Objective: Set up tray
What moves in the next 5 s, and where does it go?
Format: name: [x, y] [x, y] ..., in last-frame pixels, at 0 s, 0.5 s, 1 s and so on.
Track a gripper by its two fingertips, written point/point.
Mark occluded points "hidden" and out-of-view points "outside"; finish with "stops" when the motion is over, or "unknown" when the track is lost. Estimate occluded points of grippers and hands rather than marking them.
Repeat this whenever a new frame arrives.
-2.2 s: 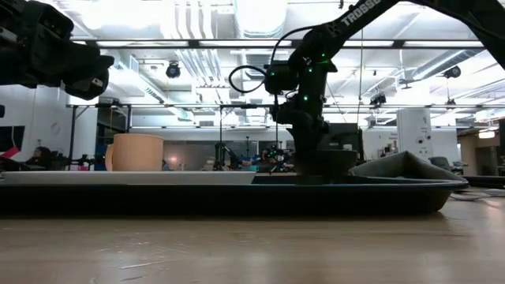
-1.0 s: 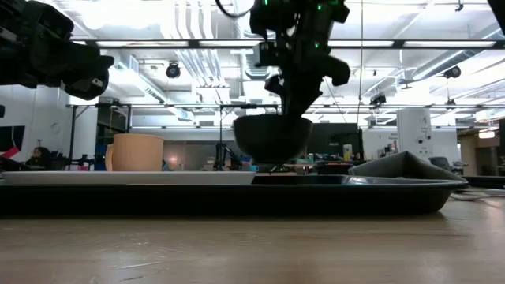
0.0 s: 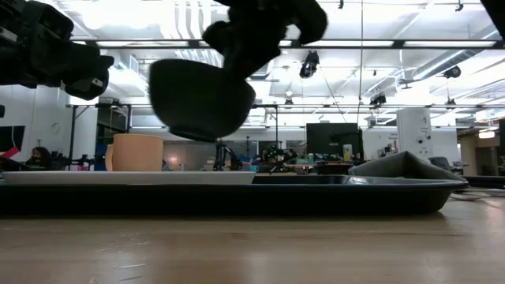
dark green bowl: [201, 101] [184, 115] [166, 130] [151, 141] [145, 139] [150, 145] stops
robot's right gripper: [225, 92]/[225, 92] [195, 123]/[195, 123] [190, 132]/[190, 132] [181, 131]/[181, 131] [175, 131]/[175, 131] [182, 141]/[182, 141] [183, 142]/[183, 141] [189, 132]/[182, 132] [234, 109]/[224, 110] [280, 116]/[272, 118] [323, 135]/[318, 136]

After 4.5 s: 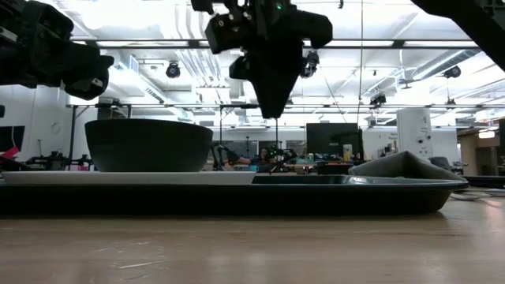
grey cloth napkin: [406, 170] [406, 170] [406, 170] [406, 170] [406, 170] [406, 169] [397, 162] [372, 148] [347, 135] [316, 151] [309, 163]
robot's right gripper: [280, 116]/[272, 118] [323, 135]/[318, 136] [366, 144]/[361, 142] [371, 161]/[365, 156] [375, 170]/[370, 165] [374, 168]/[374, 168] [363, 145]/[363, 145] [343, 97]/[343, 97] [345, 102]/[345, 102] [315, 142]/[315, 142] [317, 138]/[317, 138]

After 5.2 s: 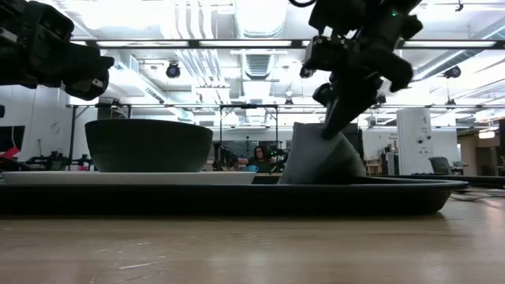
dark green bowl: [149, 149] [149, 149] [149, 149] [149, 149] [149, 149] [142, 149] [140, 149] [138, 149] stops
grey cloth napkin: [322, 160] [342, 161] [347, 164] [346, 174] [342, 180] [333, 180] [331, 179] [329, 182] [325, 185] stops
black tray: [226, 196] [226, 196] [226, 196] [226, 196] [226, 196] [217, 196] [215, 196] [212, 196] stops
white plate: [129, 180] [129, 180] [129, 180] [129, 180] [129, 180] [122, 180] [120, 180] [117, 180] stops
robot's right gripper: [325, 139]/[325, 139] [347, 147]/[347, 147] [370, 150]/[362, 155] [375, 156]/[362, 165] [361, 190]/[353, 189] [347, 185]/[329, 180] [316, 167]/[320, 170] [325, 207]/[322, 202] [309, 186]/[303, 183] [308, 184]/[301, 181] [288, 170]/[282, 170]

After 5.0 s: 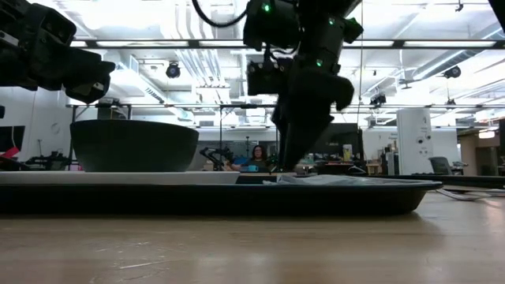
robot's right gripper: [288, 170]/[282, 170] [296, 178]/[289, 178] [299, 198]/[291, 196] [294, 173]/[287, 175] [324, 154]/[320, 159] [376, 156]/[368, 160] [433, 135]/[420, 142] outside outside outside outside

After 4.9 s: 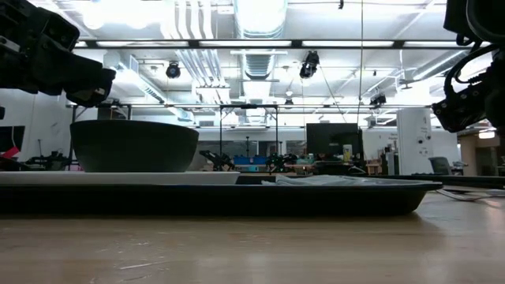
metal fork: [491, 196] [491, 196] [488, 194] [467, 178] [432, 151] [369, 152] [328, 163] [321, 173] [323, 184] stops
robot's right gripper: outside outside outside [501, 179]/[502, 179] [416, 149]/[417, 150] [352, 154]/[353, 154] [311, 170]/[311, 170] [319, 185]/[320, 185] [320, 196]/[327, 197] [308, 184]/[327, 186] [323, 146]/[338, 147]

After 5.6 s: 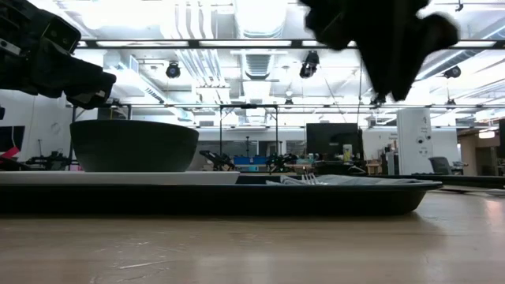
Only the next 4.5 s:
spoon with teal handle: hidden hidden hidden hidden hidden hidden hidden [472, 136] [381, 126] [331, 135]
robot's right gripper: [384, 98]/[398, 103] outside outside outside outside outside outside [492, 144]/[498, 146] [370, 133]/[374, 134] [322, 139]/[326, 140]

